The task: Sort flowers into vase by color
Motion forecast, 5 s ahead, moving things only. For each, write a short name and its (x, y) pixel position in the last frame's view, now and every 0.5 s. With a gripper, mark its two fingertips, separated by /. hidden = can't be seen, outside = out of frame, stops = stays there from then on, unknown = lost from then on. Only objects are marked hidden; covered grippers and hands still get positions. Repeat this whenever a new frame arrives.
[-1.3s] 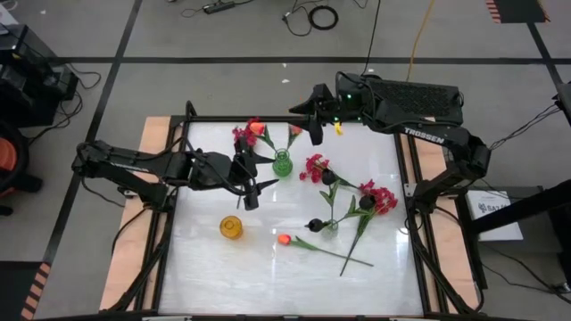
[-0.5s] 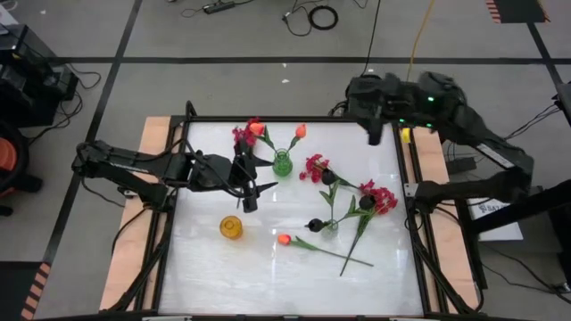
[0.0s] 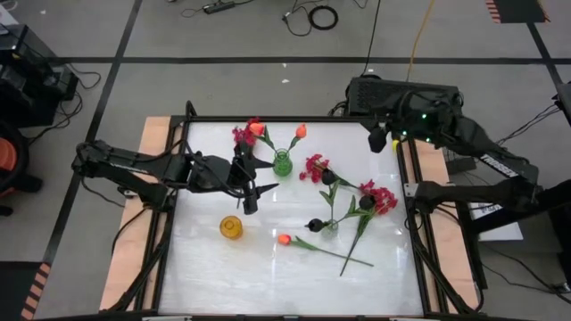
red flower sprig: (332, 176) (332, 176) (332, 176) (332, 176) (332, 176) (330, 160) (333, 134) (361, 85) (366, 81) (330, 111) (287, 139)
robot's left gripper: (274, 166)/(278, 184) (273, 177)/(277, 196) (278, 182)/(283, 200) (278, 185)/(282, 203) (278, 185)/(282, 203) (278, 185)/(282, 204) (279, 185)/(282, 203) (281, 184)/(285, 203) (288, 176)/(292, 197) (289, 158)/(294, 178) (293, 168)/(296, 190)
robot's right gripper: (358, 119)/(367, 108) (353, 142)/(362, 135) (350, 175)/(355, 168) (345, 184)/(351, 176) (345, 188)/(350, 180) (344, 179)/(344, 179) (344, 150)/(345, 150) (364, 113)/(364, 112) (360, 113)/(360, 113) (315, 149)/(315, 149) (281, 172)/(281, 171)

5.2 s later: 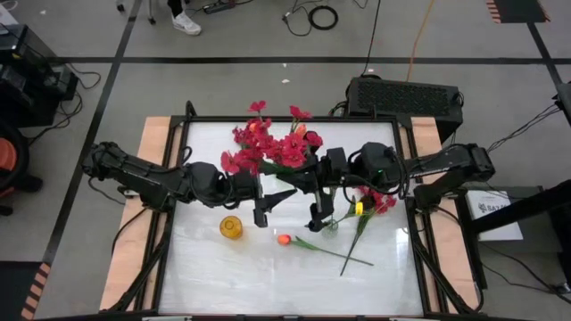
red flower sprig: (270, 150) (260, 151) (250, 153) (246, 158) (247, 166) (245, 172) (240, 173) (239, 174) (232, 177) (216, 182) (203, 188)
robot's left gripper: (293, 169)/(297, 191) (295, 183)/(295, 184) (287, 191)/(287, 191) (278, 193)/(278, 194) (282, 201)/(282, 201) (282, 202)/(282, 204) (274, 186)/(277, 211) (268, 175)/(271, 203) (264, 185)/(264, 193) (239, 187)/(239, 188) (231, 203)/(231, 204)
robot's right gripper: (278, 173)/(277, 173) (276, 175)/(276, 175) (283, 186)/(281, 170) (291, 214)/(288, 192) (282, 211)/(280, 198) (281, 205)/(281, 204) (282, 206)/(282, 206) (282, 206)/(282, 206) (282, 207)/(282, 206) (294, 214)/(292, 201) (340, 238)/(334, 217)

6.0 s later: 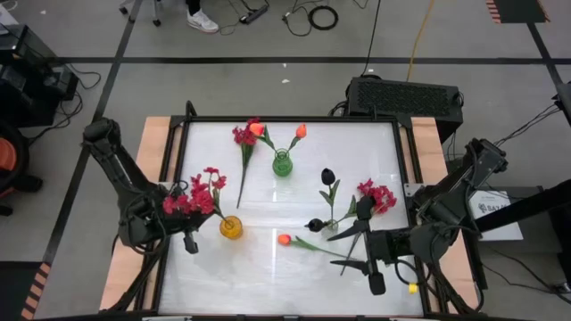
red flower sprig: (199, 198) (200, 202) (201, 206) (201, 208) (201, 206) (203, 210) (204, 216) (201, 220) stops
robot's left gripper: (217, 209)/(217, 210) (214, 211)/(215, 212) (217, 215)/(218, 216) (217, 213)/(220, 222) (213, 211)/(215, 223) (210, 206)/(211, 218) (208, 207)/(207, 227) (194, 208)/(192, 224) (188, 178)/(188, 195) (193, 157)/(200, 172) (217, 171)/(228, 187)
robot's right gripper: (330, 261)/(327, 241) (326, 266)/(323, 246) (325, 266)/(323, 245) (324, 267)/(321, 247) (324, 267)/(321, 247) (324, 267)/(321, 247) (324, 267)/(321, 247) (324, 267)/(321, 247) (324, 267)/(321, 247) (322, 252)/(322, 232) (340, 253)/(339, 233)

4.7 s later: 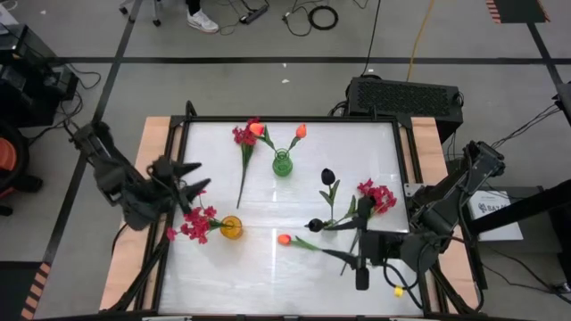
red flower sprig: (370, 214) (370, 214) (370, 214) (370, 214) (370, 214) (373, 212) (375, 207) (374, 196) (367, 181) (358, 173) (360, 164)
robot's left gripper: (202, 164)/(211, 180) (221, 168)/(232, 184) (223, 167)/(234, 184) (225, 170)/(235, 187) (226, 172)/(236, 189) (228, 174)/(238, 191) stops
robot's right gripper: (323, 250)/(324, 230) (358, 255)/(357, 237) (379, 248)/(383, 234) (373, 241)/(382, 234) (362, 226)/(371, 224) (362, 218)/(373, 217) (369, 213)/(375, 213) (375, 206)/(375, 206) (372, 187)/(372, 187) (366, 185)/(366, 185) (378, 175)/(378, 175)

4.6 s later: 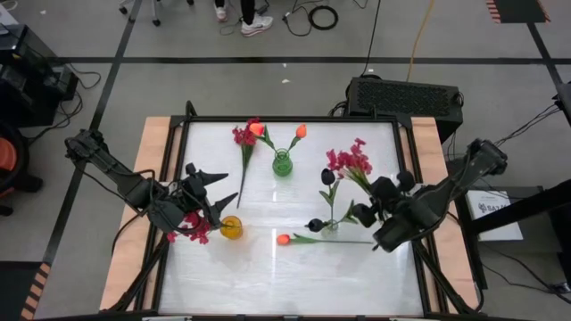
red flower sprig: (357, 172) (361, 162) (370, 122) (361, 127) (306, 151) (258, 178) (245, 184) (244, 184) (242, 184) (240, 184) (211, 169)
robot's left gripper: (229, 175)/(238, 193) (230, 175)/(239, 193) (231, 174)/(240, 193) (230, 163)/(237, 186) (248, 158)/(254, 185) (261, 168)/(265, 200) (268, 176)/(269, 203) (271, 178)/(272, 205) (267, 186)/(267, 203) (266, 196)/(266, 198) (237, 184)/(237, 186)
robot's right gripper: (368, 185)/(368, 185) (381, 172)/(381, 172) (386, 137)/(386, 137) (368, 133)/(368, 133) (298, 165)/(298, 165) (270, 186)/(270, 186) (259, 189)/(259, 189) (259, 188)/(259, 188) (259, 188)/(259, 188) (258, 190)/(258, 190) (277, 190)/(278, 174)

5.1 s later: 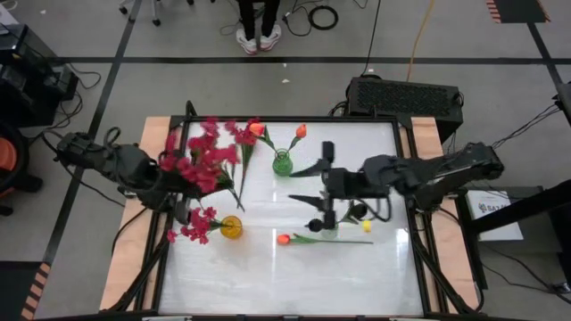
red flower sprig: (203, 165) (230, 182) (232, 185) (235, 188) (237, 191) (241, 194) (245, 197) (247, 197) (249, 202) (253, 206) (256, 209)
robot's left gripper: (234, 184)/(234, 185) (240, 198)/(239, 199) (244, 202)/(244, 203) (237, 205)/(237, 206) (237, 205)/(237, 206) (241, 208)/(241, 209) (242, 208)/(242, 210) (240, 208)/(240, 210) (241, 210)/(241, 211) (244, 213)/(244, 215) (240, 206)/(240, 218)
robot's right gripper: (288, 195)/(288, 177) (342, 233)/(337, 211) (346, 256)/(343, 235) (354, 264)/(349, 243) (351, 270)/(346, 249) stops

